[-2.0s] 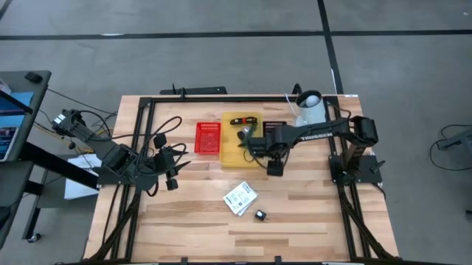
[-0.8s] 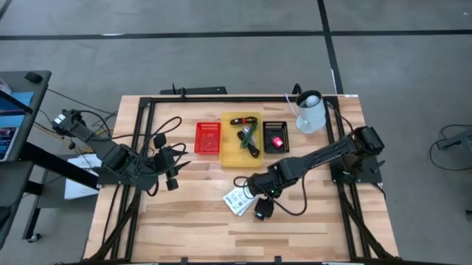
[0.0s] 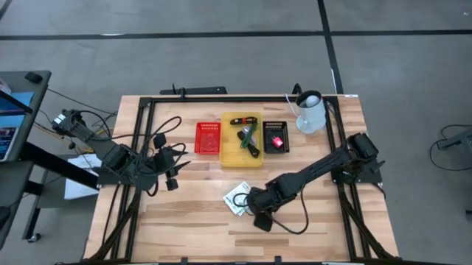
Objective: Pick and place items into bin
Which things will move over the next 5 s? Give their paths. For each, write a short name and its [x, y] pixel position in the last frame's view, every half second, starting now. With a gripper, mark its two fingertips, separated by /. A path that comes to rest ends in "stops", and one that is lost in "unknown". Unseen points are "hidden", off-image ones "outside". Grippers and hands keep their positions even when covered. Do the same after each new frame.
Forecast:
robot's right gripper: [260, 220]/[264, 208] [259, 220]/[263, 208] [260, 219]/[264, 207] [260, 225]/[264, 213] [259, 222]/[262, 211] [258, 221]/[261, 210] [255, 221]/[258, 210] [257, 218]/[259, 211] [268, 211]/[270, 205] [269, 200]/[271, 193] [275, 193]/[277, 187]

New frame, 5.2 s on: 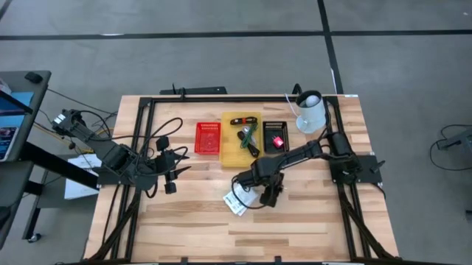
robot's left gripper: [190, 158]/[191, 166] [190, 158]/[191, 166] [190, 158]/[191, 166] [190, 158]/[191, 166] [190, 158]/[191, 166] [190, 158]/[191, 166] [190, 158]/[191, 166] [190, 158]/[191, 166] [191, 158]/[191, 166] [192, 159]/[193, 167] [196, 174]/[193, 180]
robot's right gripper: [277, 192]/[278, 186] [274, 181]/[276, 175] [267, 153]/[269, 147] [271, 134]/[274, 128] [274, 129]/[276, 124] [271, 133]/[274, 129] [262, 153]/[264, 148] [256, 182]/[257, 176] [260, 199]/[264, 194] [263, 208]/[268, 205] [268, 213]/[271, 208]

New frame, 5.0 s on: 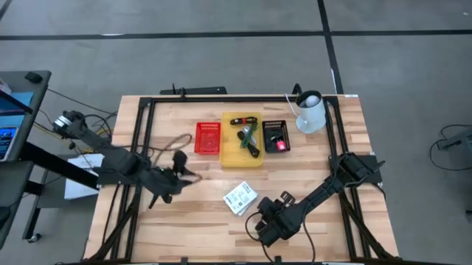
robot's left gripper: [196, 174]/[193, 180] [207, 192]/[203, 194] [217, 192]/[213, 194] [219, 189]/[216, 192] [220, 189]/[215, 193] [224, 193]/[218, 197] [226, 194]/[220, 198] [228, 194]/[222, 197] stops

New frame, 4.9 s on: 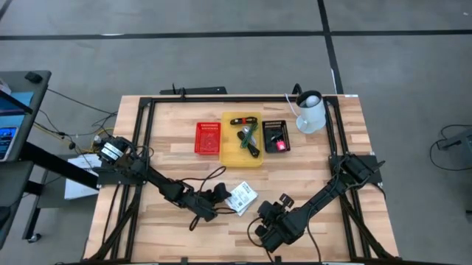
white booklet with text: [240, 197] [240, 197] [242, 196] [241, 193] [239, 190] [237, 184] [235, 175] [226, 160] [212, 142] [198, 127] [203, 131]
robot's left gripper: [231, 195]/[225, 198] [231, 193]/[225, 197] [229, 194]/[226, 196] [229, 192]/[226, 194] [227, 191]/[226, 192] [226, 185]/[225, 186] [223, 176]/[222, 177] [215, 167]/[215, 168] [199, 145]/[199, 146] [189, 136]/[189, 138] [192, 138]/[192, 139]

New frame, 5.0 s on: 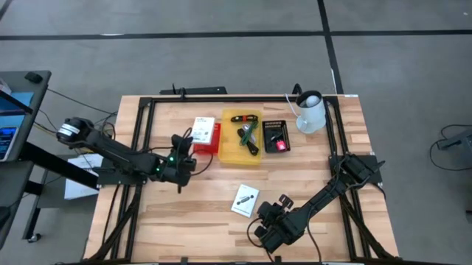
white booklet with text: [203, 131] [206, 132] [206, 135] [207, 137] [207, 137] [207, 136] [206, 135] [206, 138] stops

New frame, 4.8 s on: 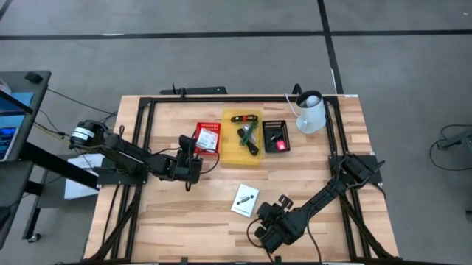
robot's left gripper: [197, 139]/[196, 144] [197, 142]/[196, 148] [198, 142]/[196, 148] [205, 175]/[202, 183] [214, 180]/[212, 188] [217, 184]/[214, 192] [221, 186]/[219, 193] stops
robot's right gripper: [264, 216]/[268, 211] [264, 216]/[268, 211] [264, 216]/[268, 212] [261, 219]/[264, 213] [262, 223]/[265, 218] [262, 216]/[265, 211] [258, 209]/[261, 204] [251, 208]/[253, 202] [249, 204]/[251, 199] [252, 208]/[254, 202] [254, 209]/[256, 204]

